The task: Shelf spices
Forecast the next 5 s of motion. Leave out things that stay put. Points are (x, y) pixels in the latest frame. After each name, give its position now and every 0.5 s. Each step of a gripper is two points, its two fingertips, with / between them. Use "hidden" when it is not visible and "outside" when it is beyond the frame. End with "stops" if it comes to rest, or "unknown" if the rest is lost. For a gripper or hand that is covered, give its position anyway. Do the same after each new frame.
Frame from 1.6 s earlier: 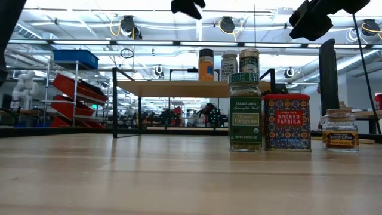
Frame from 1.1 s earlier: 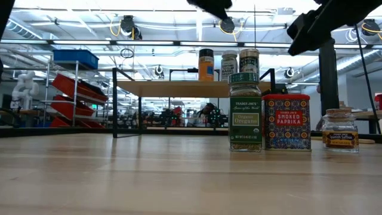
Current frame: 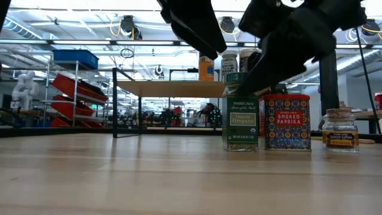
green oregano jar: (241, 112) (240, 78) (240, 44) (240, 23) (240, 24) (240, 23) (240, 24) (241, 24) (223, 31) (206, 38) (188, 44)
robot's left gripper: (216, 57)/(223, 50) (210, 61)/(216, 55) (208, 31)/(221, 19) (228, 24)/(241, 1) (231, 35)/(243, 18) (233, 33)/(243, 18) (235, 32)/(242, 21) (235, 32)/(243, 21) (228, 12)/outside outside (187, 45)/(190, 41)
robot's right gripper: (237, 94)/(231, 98) (235, 87)/(231, 91) (237, 25)/(233, 36) (240, 9)/(236, 21) (240, 9)/(236, 21) (241, 8)/(236, 20) (241, 8)/(236, 21) (245, 3)/(237, 21) outside/(262, 13) outside/(269, 11) outside/(271, 11)

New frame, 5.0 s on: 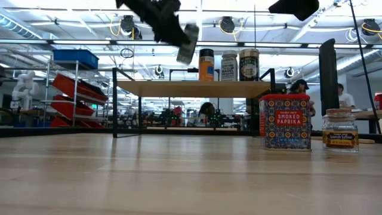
green oregano jar: (188, 44) (188, 52) (187, 61) (190, 65) stops
robot's left gripper: (187, 45)/(190, 41) (182, 64)/(185, 61) (186, 64)/(188, 61) (190, 71)/(191, 69) (191, 70)/(193, 67) (190, 71)/(193, 67) (190, 70)/(193, 67) (185, 62)/(188, 57) (169, 74)/(172, 72) (174, 78)/(175, 78) (183, 78)/(183, 78)

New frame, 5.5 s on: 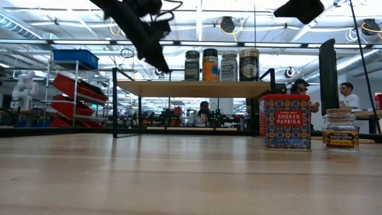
red smoked paprika tin: (285, 122) (285, 122) (285, 122) (286, 122) (287, 122) (288, 122) (287, 122) (287, 122) (286, 122) (286, 121) (251, 68)
robot's left gripper: (169, 73)/(170, 73) (200, 28)/(200, 22) (241, 40)/(248, 24) (259, 84)/(272, 77) (269, 96)/(285, 93) (268, 97)/(283, 94) (270, 106)/(284, 104) (273, 104)/(288, 101) (275, 101)/(286, 100) (275, 99)/(285, 98) (255, 65)/(262, 60)
robot's right gripper: outside/(276, 14) (343, 13)/(317, 44) (355, 44)/(326, 64) (348, 62)/(323, 75) (339, 65)/(317, 77) (336, 60)/(314, 74) (336, 58)/(313, 73) (336, 58)/(313, 73) (335, 57)/(312, 72) (336, 57)/(313, 72) (338, 60)/(314, 73)

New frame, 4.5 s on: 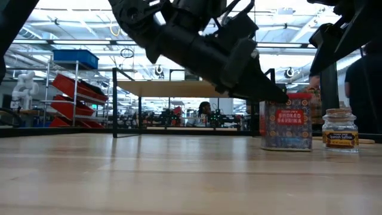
red smoked paprika tin: (286, 121) (251, 68) (207, 24) (174, 29) (168, 58) (170, 69) (173, 71) stops
robot's left gripper: (275, 99)/(285, 98) (255, 65)/(262, 60) (204, 2)/outside (169, 11)/(171, 10) (168, 46)/(169, 44) (171, 60)/(171, 58) (172, 63)/(172, 61) (171, 65)/(171, 63) (173, 60)/(173, 58) (155, 43)/(155, 38) (158, 66)/(159, 64)

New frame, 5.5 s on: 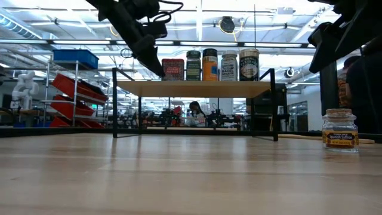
corked glass saffron jar: (340, 131) (340, 131) (340, 131) (340, 131) (340, 131) (334, 116) (324, 91) (293, 44) (267, 15) (261, 11) (262, 12)
robot's left gripper: (163, 76)/(164, 76) (162, 74)/(163, 74) (162, 49)/(161, 43) (176, 12)/(173, 3) (176, 11)/(173, 2) (183, 38)/(181, 30) (204, 35)/(203, 28) (233, 22)/outside (239, 18)/outside (250, 25)/(258, 0) (268, 29)/(280, 5)
robot's right gripper: (337, 57)/(312, 71) (343, 56)/(316, 73) (356, 77)/(334, 87) (354, 113)/(336, 113) (344, 134)/(330, 133) (334, 133)/(326, 133) (327, 115)/(320, 118) (293, 32)/(283, 44) (263, 6)/(255, 17) (261, 3)/(253, 14) (261, 3)/(253, 15)

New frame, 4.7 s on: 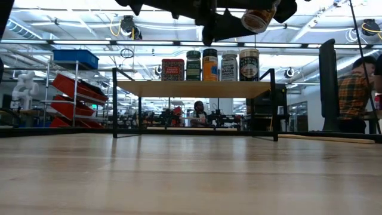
robot's left gripper: (259, 28)/(269, 3) (267, 27)/(280, 3) (264, 34)/(275, 14) (266, 32)/(273, 18) (266, 32)/(273, 18) (266, 31)/(274, 17) outside outside outside outside outside
robot's right gripper: (261, 3)/(253, 14) (262, 6)/(254, 17) (262, 6)/(254, 17) (263, 5)/(254, 17) (262, 4)/(253, 18) outside/(247, 14) outside outside outside outside outside

